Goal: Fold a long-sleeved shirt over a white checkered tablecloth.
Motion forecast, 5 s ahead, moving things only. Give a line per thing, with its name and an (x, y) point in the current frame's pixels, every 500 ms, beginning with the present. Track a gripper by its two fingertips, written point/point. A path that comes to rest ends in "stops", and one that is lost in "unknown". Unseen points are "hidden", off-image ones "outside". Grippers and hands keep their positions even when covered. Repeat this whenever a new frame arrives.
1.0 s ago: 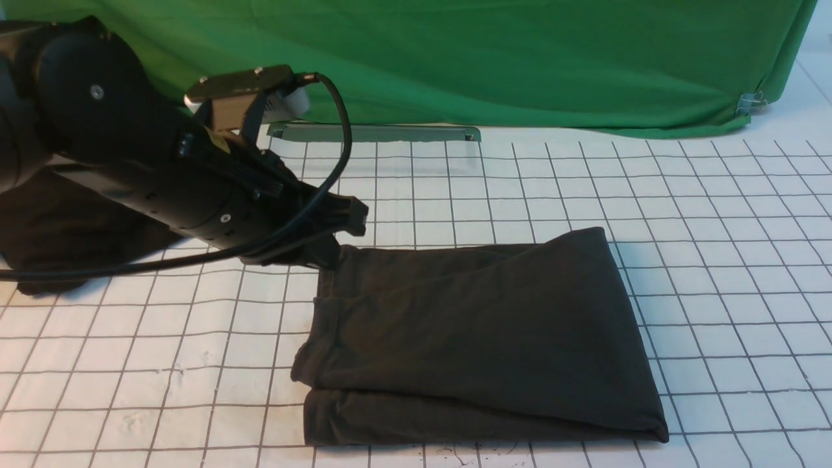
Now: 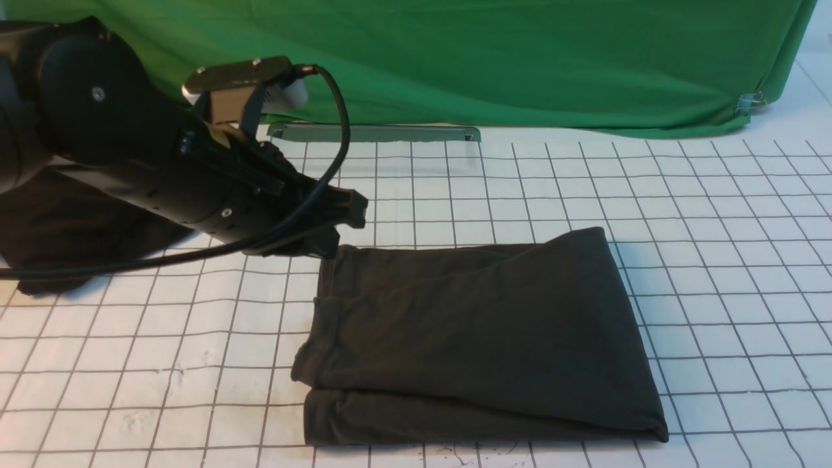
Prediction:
robot's left gripper: (329, 245)/(330, 245) (326, 227)/(326, 227) (168, 177)/(169, 177) (32, 226)/(33, 226) (37, 232)/(37, 232) (45, 322)/(45, 322) (10, 409)/(11, 409) (41, 428)/(42, 428) (21, 426)/(22, 426) stops

